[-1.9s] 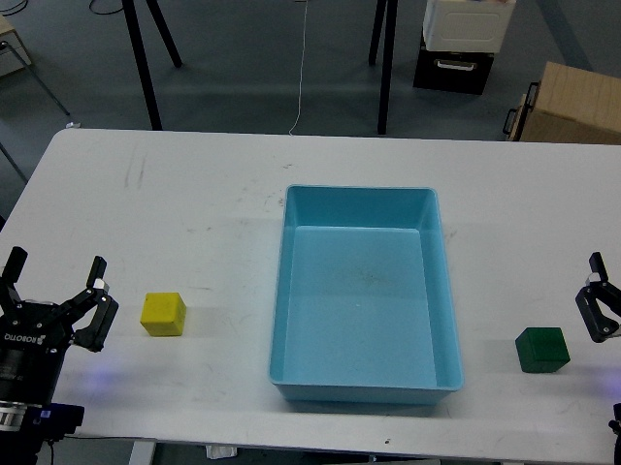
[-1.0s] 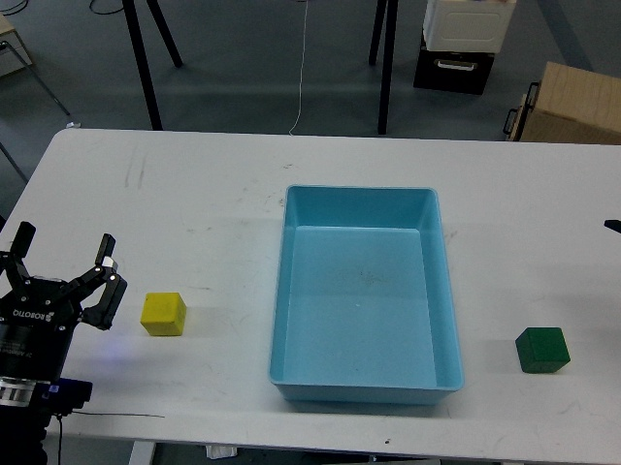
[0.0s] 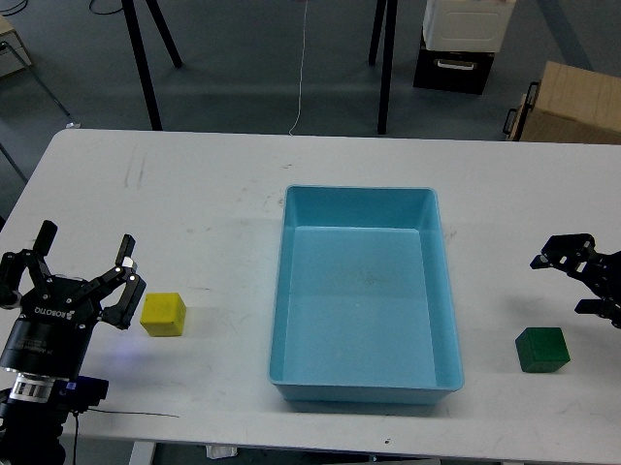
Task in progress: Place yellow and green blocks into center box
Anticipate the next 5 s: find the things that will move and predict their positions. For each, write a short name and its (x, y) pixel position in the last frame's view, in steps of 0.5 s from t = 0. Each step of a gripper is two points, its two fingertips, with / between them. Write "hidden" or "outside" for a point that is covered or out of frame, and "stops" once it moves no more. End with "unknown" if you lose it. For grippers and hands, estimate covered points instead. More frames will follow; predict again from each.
green block: (542, 350) (542, 350) (541, 350) (482, 303) (389, 276) (364, 315) stops
robot's left gripper: (61, 227)/(133, 241) (63, 230)/(134, 245) (67, 234)/(137, 248) (69, 235)/(138, 249) (68, 235)/(138, 249) (71, 238)/(140, 252) (71, 231)/(141, 246) (70, 225)/(140, 240) (65, 220)/(136, 236) (32, 211)/(107, 222) outside
robot's right gripper: (527, 278)/(581, 304) (506, 323)/(565, 325) (532, 349)/(533, 349) (510, 275)/(510, 275) (347, 287)/(350, 286) (330, 313)/(383, 291) (330, 122)/(379, 155) outside/(473, 21) outside outside outside

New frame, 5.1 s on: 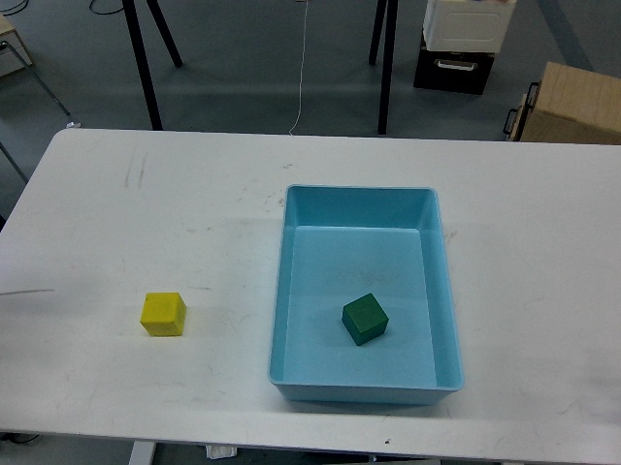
yellow block: (163, 314) (163, 314) (163, 314) (163, 314) (163, 314) (163, 314) (159, 315) (152, 318) (219, 227) (344, 250) (374, 295)
robot's left gripper: outside outside (296, 132)/(246, 145) (219, 251)/(168, 228) (205, 282)/(155, 270) (188, 304)/(139, 292) (168, 294)/(163, 293) (156, 295)/(156, 295) (227, 193)/(227, 193) (380, 240)/(380, 240) (380, 261)/(377, 259)

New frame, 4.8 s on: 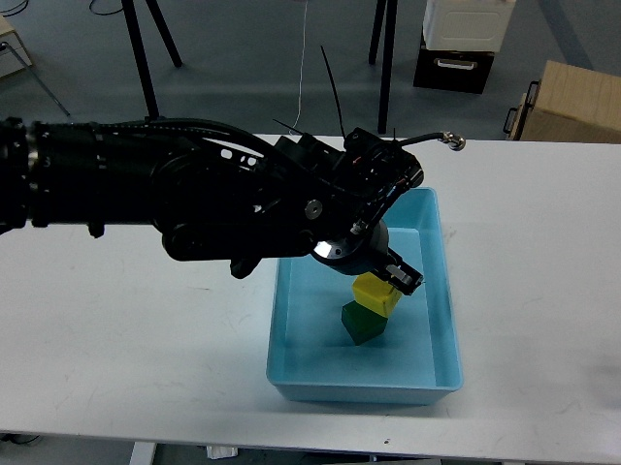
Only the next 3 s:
yellow block: (378, 293) (365, 300) (370, 301) (375, 301) stops
robot's left gripper: (388, 263)/(388, 263) (382, 279)/(364, 269) (408, 285)/(361, 261) (480, 169)/(422, 168) outside (20, 24)/(96, 74) (35, 209)/(107, 228)

